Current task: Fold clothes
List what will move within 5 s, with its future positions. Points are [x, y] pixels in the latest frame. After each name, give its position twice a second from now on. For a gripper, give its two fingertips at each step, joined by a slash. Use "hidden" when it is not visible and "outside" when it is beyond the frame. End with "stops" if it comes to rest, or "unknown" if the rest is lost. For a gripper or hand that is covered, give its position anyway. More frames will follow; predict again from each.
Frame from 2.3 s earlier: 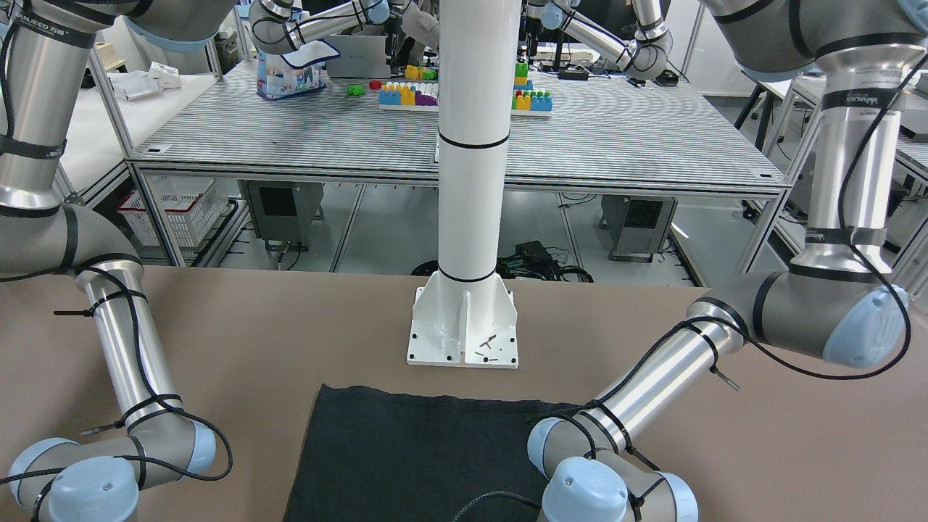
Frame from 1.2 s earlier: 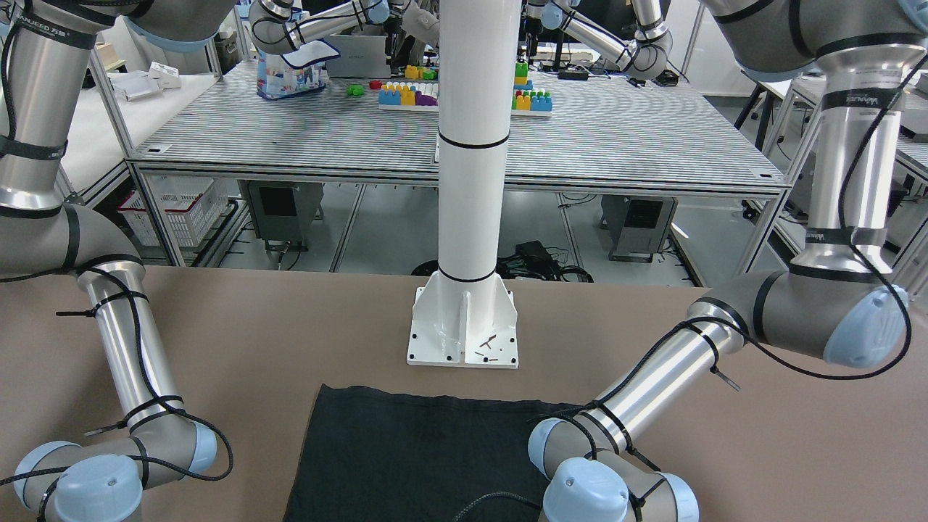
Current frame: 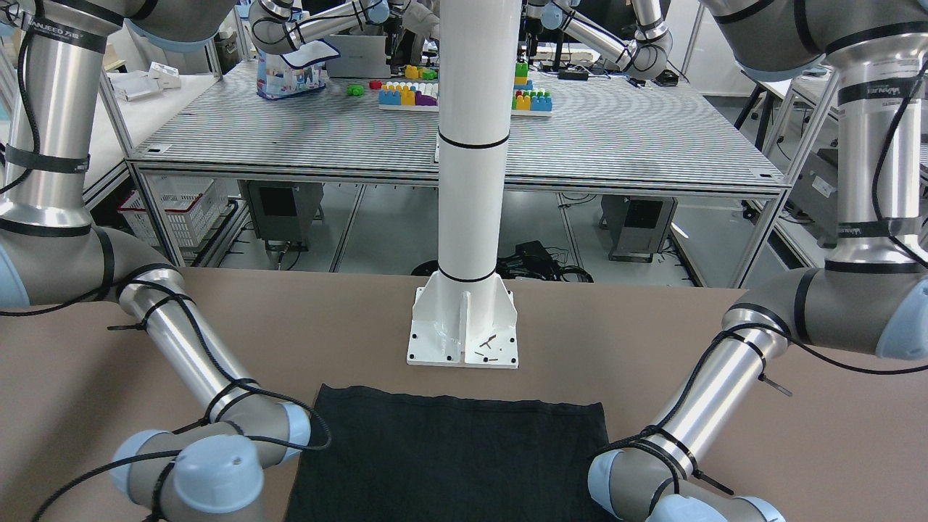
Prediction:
right gripper: outside outside outside outside outside outside outside [589, 409]/[632, 422] [585, 404]/[624, 413] [585, 403]/[617, 409] [589, 404]/[611, 410]

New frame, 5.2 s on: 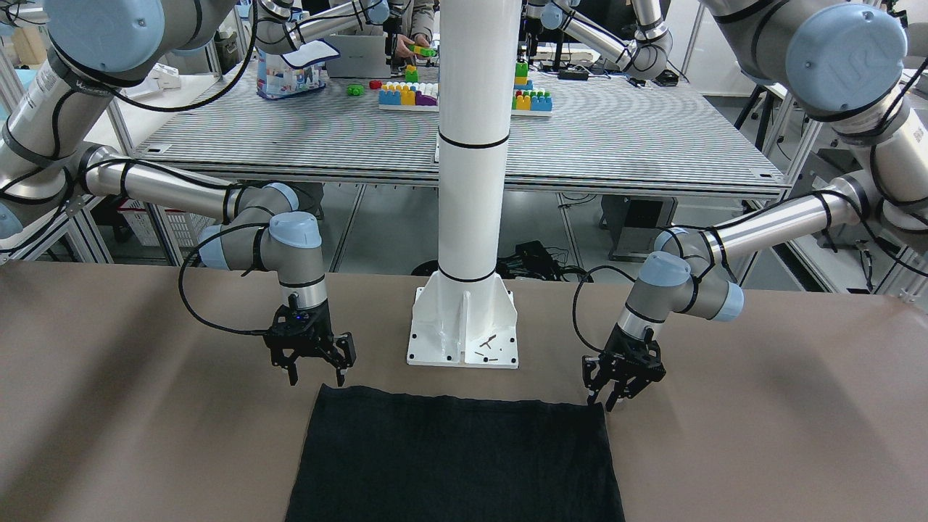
black T-shirt: [454, 461] [454, 461] [454, 461] [454, 461] [454, 461] [454, 461] [454, 461] [454, 461] [456, 455] [461, 443] [465, 432]
left gripper: [293, 384]/[341, 386] [293, 384]/[341, 386] [293, 386]/[339, 387] [292, 390]/[335, 391] [297, 390]/[336, 391] [304, 390]/[334, 390] [313, 390]/[329, 390] [320, 389]/[328, 389] [326, 373]/[330, 373] [330, 346]/[334, 345] [334, 318]/[338, 317]
right gripper: [590, 405]/[609, 410] [594, 405]/[604, 409] [596, 406]/[600, 407] [595, 406]/[599, 407] [594, 406]/[599, 407] [594, 406]/[599, 407] [594, 405]/[598, 407] [591, 403]/[596, 404] [592, 382]/[596, 384] [596, 347]/[600, 349] [599, 312]/[604, 314]

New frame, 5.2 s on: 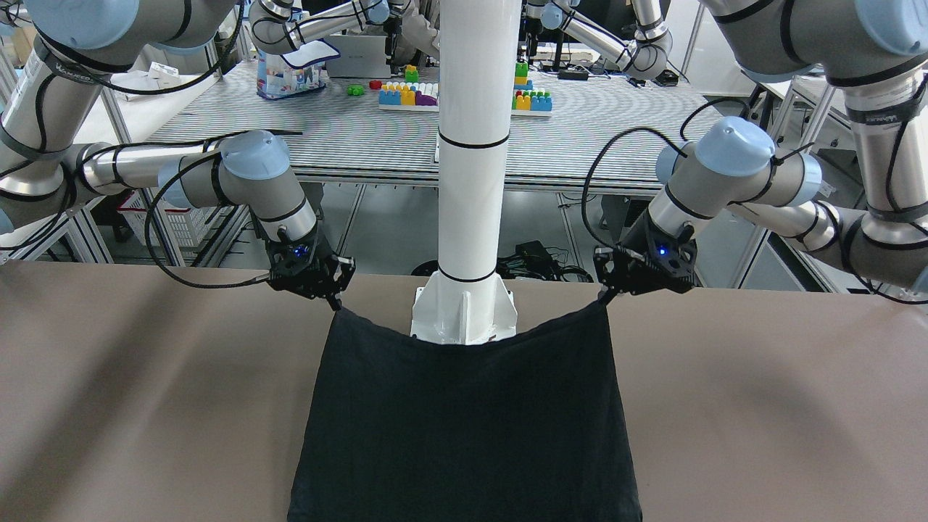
black T-shirt: [467, 428] [470, 408] [471, 414] [470, 441] [471, 461] [475, 471] stops
left gripper: [335, 309]/[339, 307] [337, 277]/[341, 275] [327, 297]/[332, 295] [307, 359]/[313, 357] [292, 425]/[298, 424] [283, 498]/[288, 497] [272, 520]/[292, 520] [261, 521]/[300, 521] [261, 521]/[310, 521] [261, 521]/[319, 521] [261, 520]/[321, 521]
right gripper: [600, 300]/[605, 303] [598, 271]/[603, 274] [610, 300]/[614, 303] [632, 375]/[637, 377] [645, 421]/[651, 422] outside outside outside outside [626, 447]/[673, 464] [626, 449]/[667, 465]

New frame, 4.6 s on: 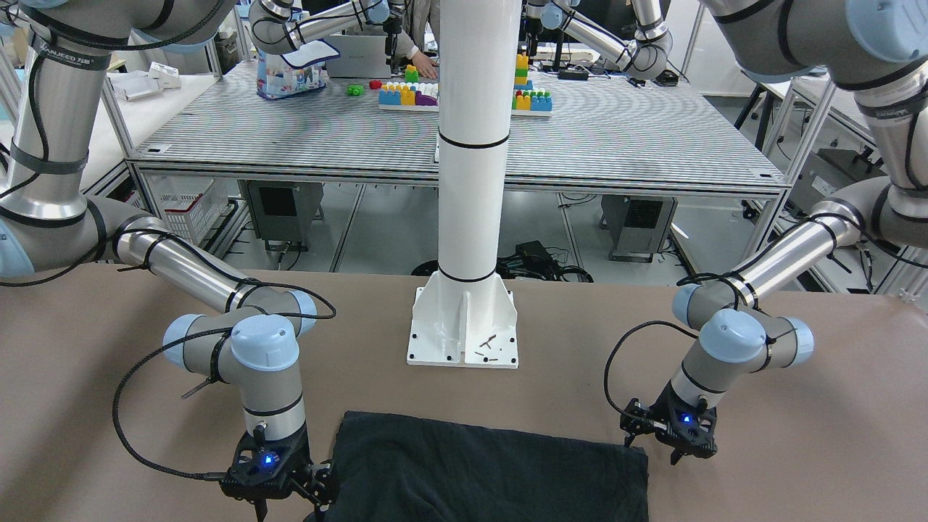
left gripper: [261, 521]/[320, 521] [261, 520]/[321, 521] [262, 520]/[321, 521] [262, 519]/[322, 521] [262, 519]/[322, 521] [263, 519]/[322, 521] [264, 519]/[322, 521] [265, 518]/[324, 521] [268, 517]/[327, 520] [283, 512]/[340, 517] [299, 506]/[353, 514]
right gripper: [626, 447]/[673, 464] [626, 449]/[666, 466] [625, 452]/[659, 467] [626, 454]/[651, 468] [631, 455]/[643, 462] [634, 455]/[638, 458] outside outside outside outside outside

